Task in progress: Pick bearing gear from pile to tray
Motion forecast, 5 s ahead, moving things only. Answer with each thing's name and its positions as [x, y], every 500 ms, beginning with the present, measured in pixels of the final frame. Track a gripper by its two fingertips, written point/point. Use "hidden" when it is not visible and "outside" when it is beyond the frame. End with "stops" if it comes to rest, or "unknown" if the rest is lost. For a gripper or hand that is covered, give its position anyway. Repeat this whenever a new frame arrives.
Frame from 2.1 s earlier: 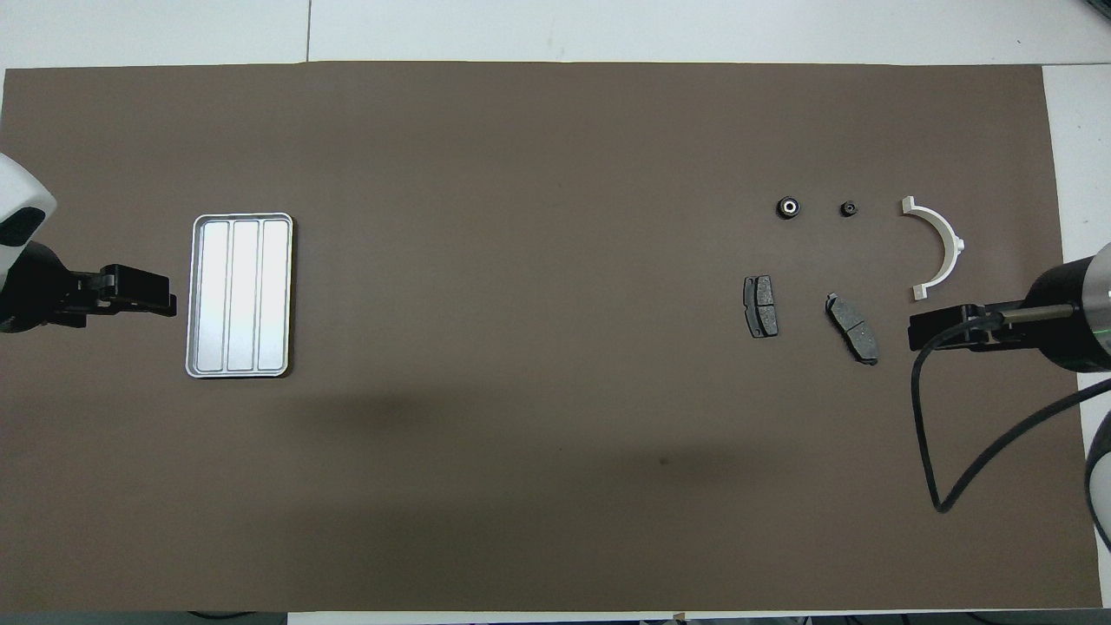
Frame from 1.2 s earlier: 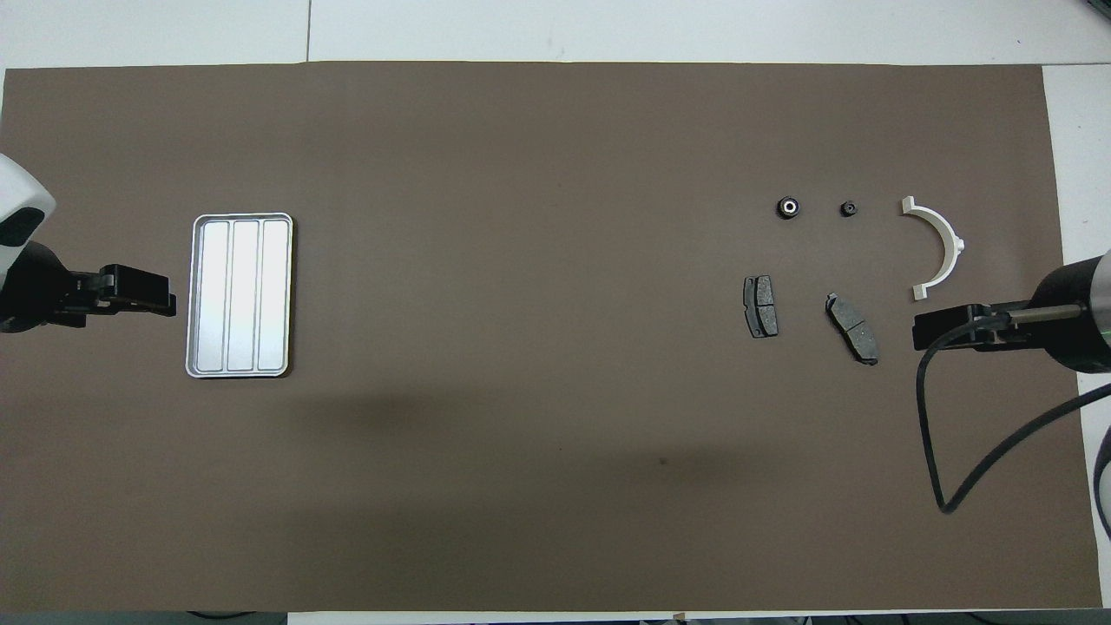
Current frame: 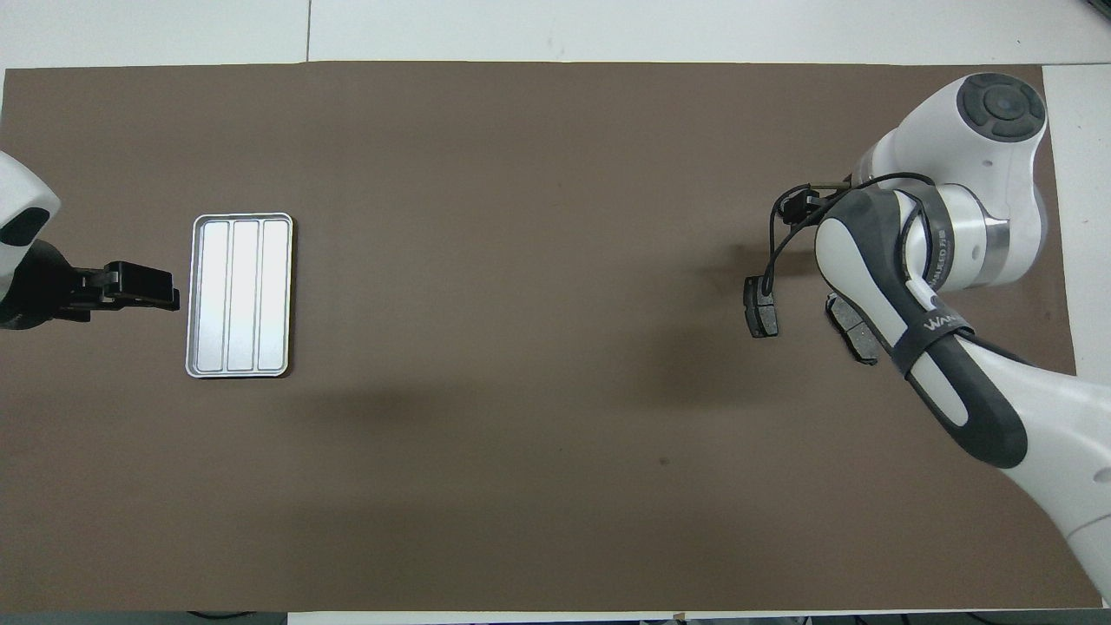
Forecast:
robot's right gripper: [860, 230]/[796, 225] [829, 220]/[770, 211] [821, 214]/[766, 206] [820, 205]/[766, 197] [806, 204]/[780, 200] [808, 207]/[785, 203] [775, 214]/[748, 210] [572, 278]/[549, 264] [487, 307]/[468, 292] [489, 307]/[472, 293] [541, 303]/[500, 269]

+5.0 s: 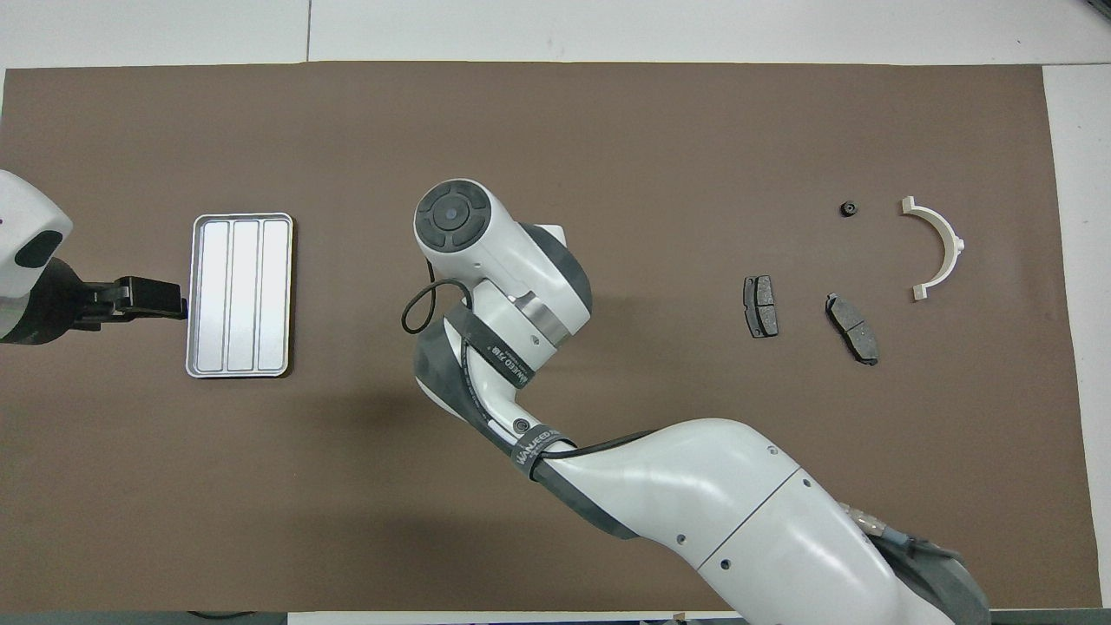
robot's left gripper: [176, 307]/[94, 319] [179, 297]/[97, 311] [327, 259]/[252, 281] [407, 238]/[345, 262] [484, 236]/[427, 262] [488, 252]/[432, 278] [505, 280]/[449, 305] [496, 288]/[442, 312] [498, 290]/[445, 315] [501, 295]/[456, 315] [475, 296]/[454, 304]
robot's right gripper: [534, 308]/[496, 277] [733, 201]/[661, 179] [881, 186]/[813, 176] [888, 207]/[826, 200] [880, 206]/[820, 198] [875, 211]/[820, 204] [864, 208]/[836, 205] [857, 207]/[842, 205] [879, 203]/[861, 203] [869, 213]/[847, 215] [873, 215]/[851, 217]

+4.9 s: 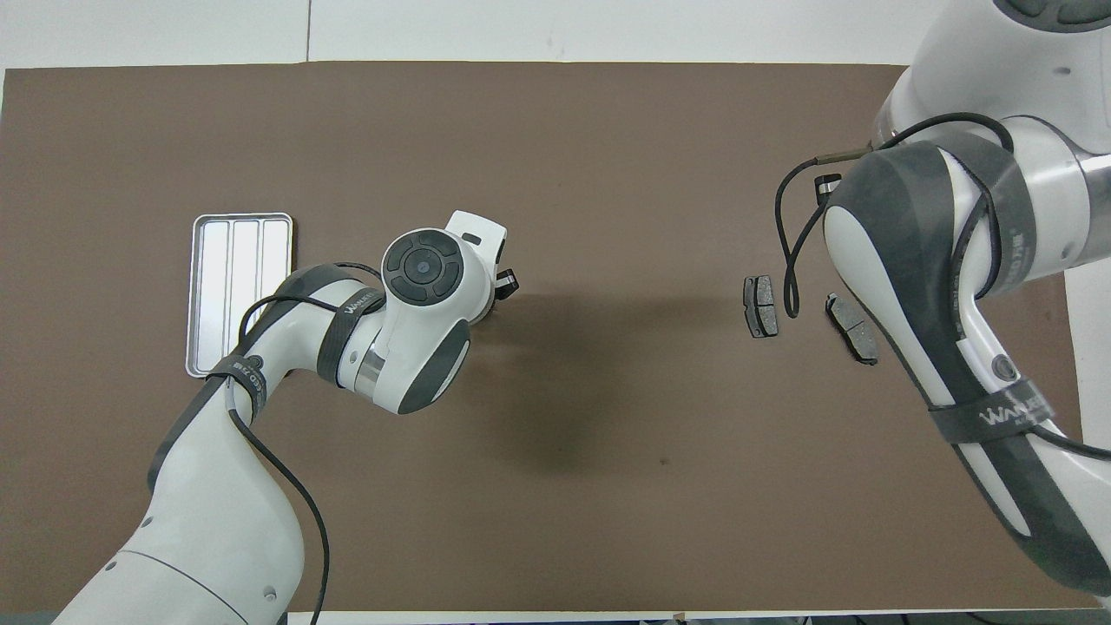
larger black bearing gear: hidden [319, 241] [184, 263] [188, 313] [216, 339] [228, 338] [235, 338] [241, 340] [241, 340] [241, 340] hidden
robot's left gripper: [483, 297]/[463, 307] [295, 213]/[268, 220] [123, 234]/[95, 238] [209, 311]/[184, 316] [223, 330]/[199, 336] [238, 324]/[215, 329] [242, 327]/[220, 332] [248, 331]/[226, 337] [254, 329]/[218, 337] [223, 266]/[151, 284] [374, 279]/[306, 299]
robot's right gripper: [873, 215]/[851, 217] [873, 215]/[851, 218] [746, 253]/[726, 249] [529, 328]/[513, 318] [502, 337]/[489, 328] [510, 323]/[498, 314] [526, 330]/[488, 301] [596, 265]/[547, 227] [668, 237]/[612, 207] [790, 202]/[722, 200] [909, 213]/[829, 218]

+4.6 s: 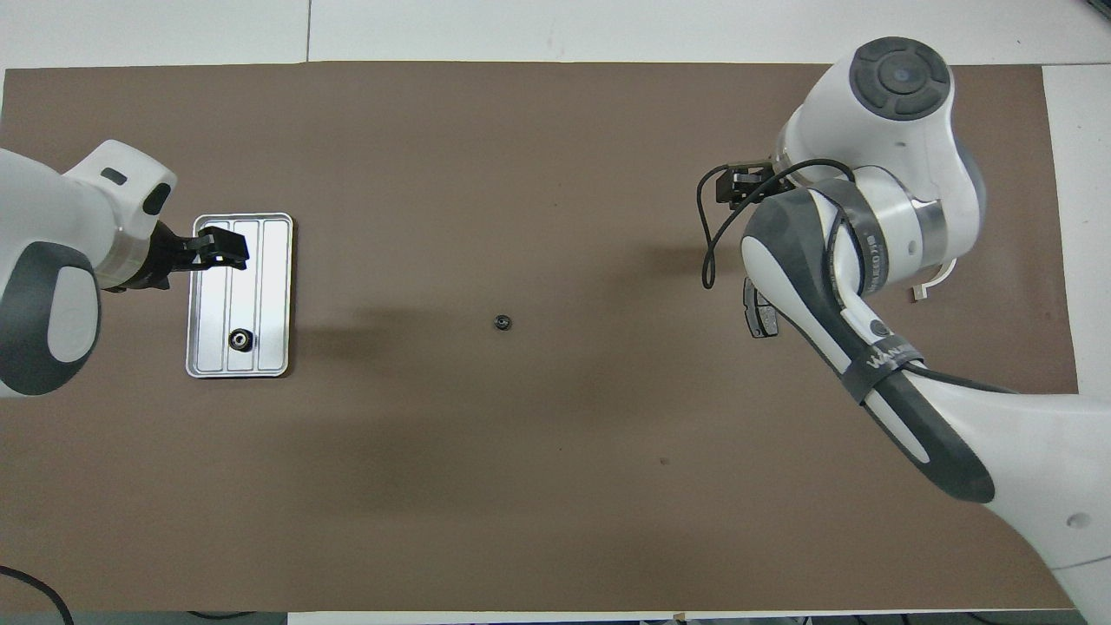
smaller black bearing gear: [503, 323] [503, 323] [503, 323] hidden hidden hidden hidden hidden [221, 219] [195, 245] [239, 278]
robot's left gripper: [235, 260]/[163, 278] [382, 283]/[314, 303] [457, 294]/[397, 316] [500, 294]/[444, 318] [522, 302]/[467, 327] [522, 305]/[470, 329] [514, 310]/[480, 325] [450, 271]/[435, 277] [212, 211]/[194, 215] [194, 239]/[178, 241] [240, 273]/[225, 277]
robot's right gripper: [803, 200]/[735, 201] [923, 217]/[840, 223] [1019, 275]/[919, 280] [1032, 295]/[929, 298] [1022, 301]/[921, 299] stops

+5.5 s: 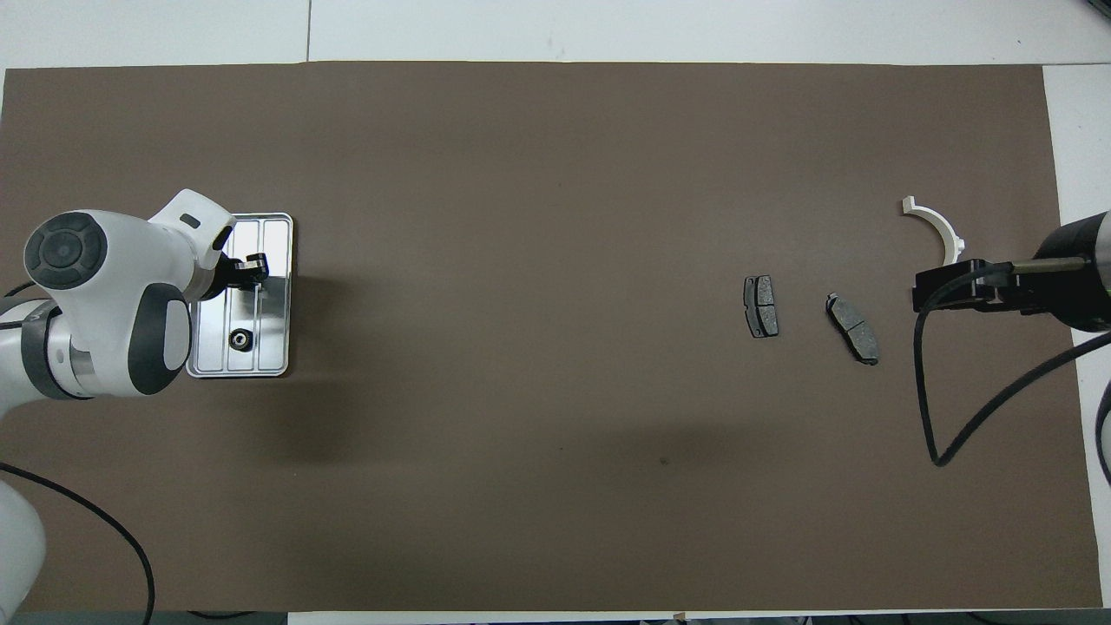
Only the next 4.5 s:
robot's left gripper: [252, 273]/[234, 278] [238, 245]/[172, 258] [168, 211]/[84, 232] [134, 264]/[45, 282] [75, 255]/outside [96, 259]/[0, 276] [106, 260]/[10, 276] [119, 259]/[27, 276] [127, 261]/[36, 277] [128, 268]/[37, 281]

